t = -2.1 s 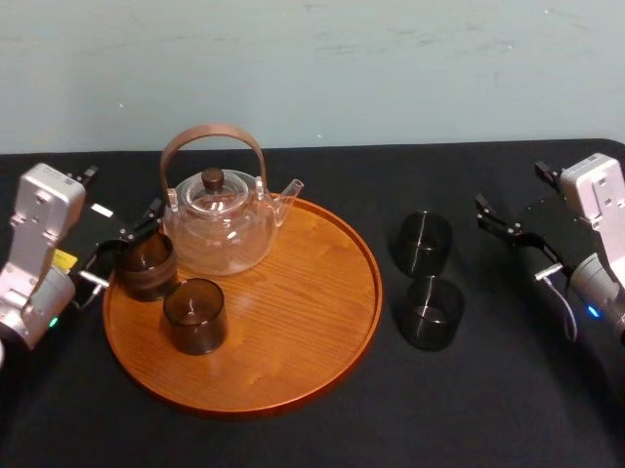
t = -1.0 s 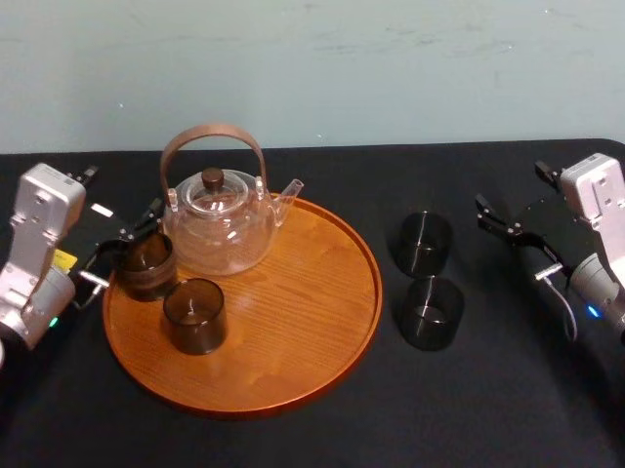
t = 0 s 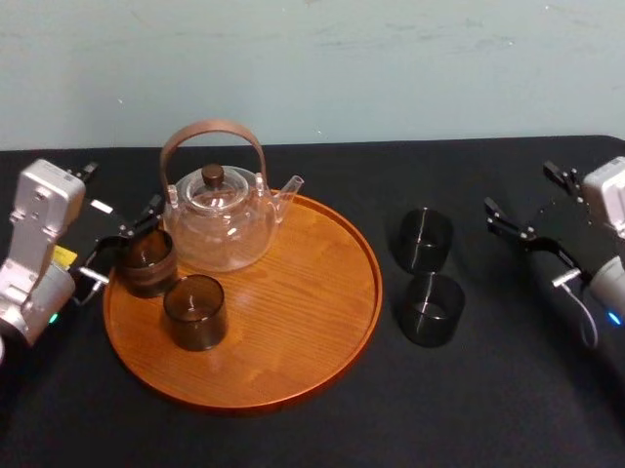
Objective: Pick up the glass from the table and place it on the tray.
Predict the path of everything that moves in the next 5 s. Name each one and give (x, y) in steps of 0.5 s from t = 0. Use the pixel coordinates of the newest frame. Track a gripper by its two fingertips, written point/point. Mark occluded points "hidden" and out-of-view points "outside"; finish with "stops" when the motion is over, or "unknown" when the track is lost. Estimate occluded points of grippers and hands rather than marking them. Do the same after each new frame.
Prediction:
robot's right gripper: (490, 195)/(546, 164) (492, 234)/(548, 195) (467, 294)/(518, 248) (444, 322)/(489, 276) (446, 326)/(491, 283) (443, 334)/(486, 293) (433, 321)/(476, 281) (417, 312)/(459, 274) (407, 316)/(446, 279) stops

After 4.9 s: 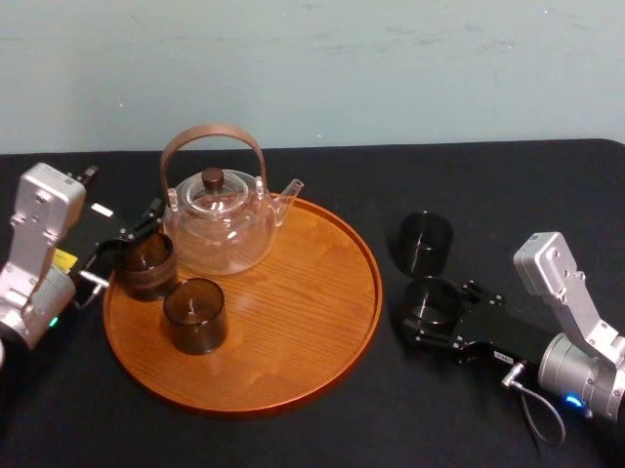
smoky glass cup: (432, 312) (431, 310) (429, 309) (411, 309) (372, 312) (345, 313) (326, 312) (316, 312) (313, 320) (313, 320) (310, 330)
robot's right gripper: (407, 315)/(443, 281) (407, 315)/(443, 281) (407, 315)/(442, 281) (392, 319)/(426, 278) (349, 329)/(381, 282) (316, 322)/(348, 277) (300, 323)/(332, 278) (293, 322)/(324, 278) (290, 330)/(320, 285) stops

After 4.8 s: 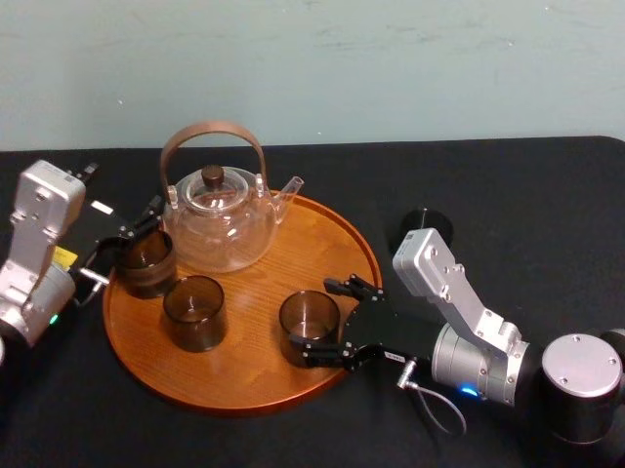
robot's right gripper: (289, 332)/(323, 282) (293, 322)/(328, 271) (333, 297)/(369, 244) (412, 303)/(451, 259) (462, 268)/(505, 237) (443, 253)/(485, 226) (425, 240)/(467, 212) (415, 229)/(456, 202) (403, 227)/(443, 200) stops

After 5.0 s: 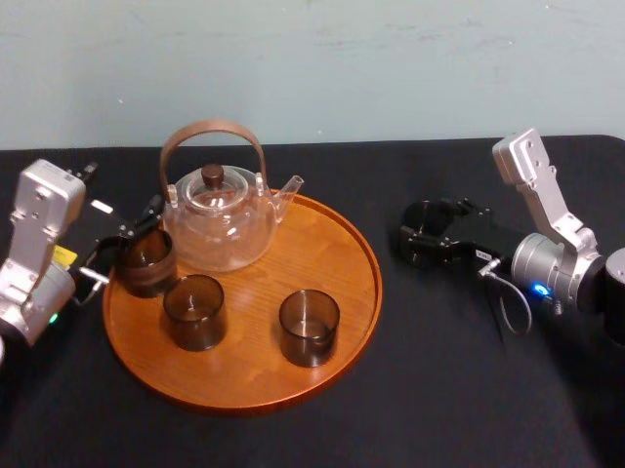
smoky glass cup: (426, 234) (428, 231) (405, 224) (384, 220) (364, 225) (346, 233) (340, 241) (333, 249) (330, 251) (328, 260) (328, 260)
robot's right gripper: (404, 225)/(440, 202) (404, 222)/(441, 197) (391, 208)/(428, 178) (358, 216)/(394, 181) (333, 221)/(368, 184) (320, 229)/(354, 191) (315, 237)/(348, 200) (310, 246)/(342, 208) (307, 252)/(338, 214) (306, 254)/(341, 212) (312, 234)/(349, 191)

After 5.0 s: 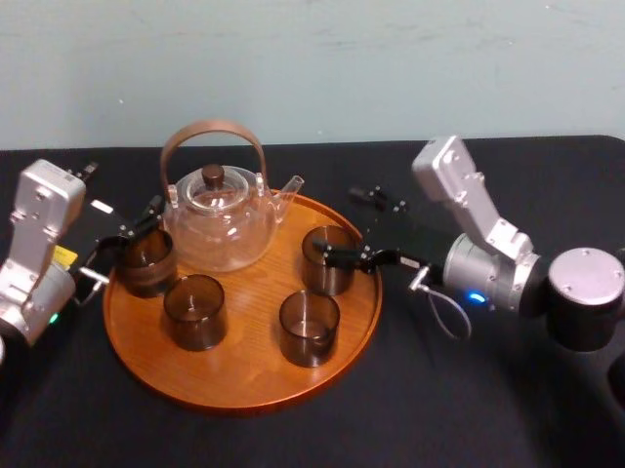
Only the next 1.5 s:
robot's right gripper: (312, 234)/(349, 191) (385, 199)/(427, 157) (444, 199)/(489, 163) (441, 198)/(485, 162)

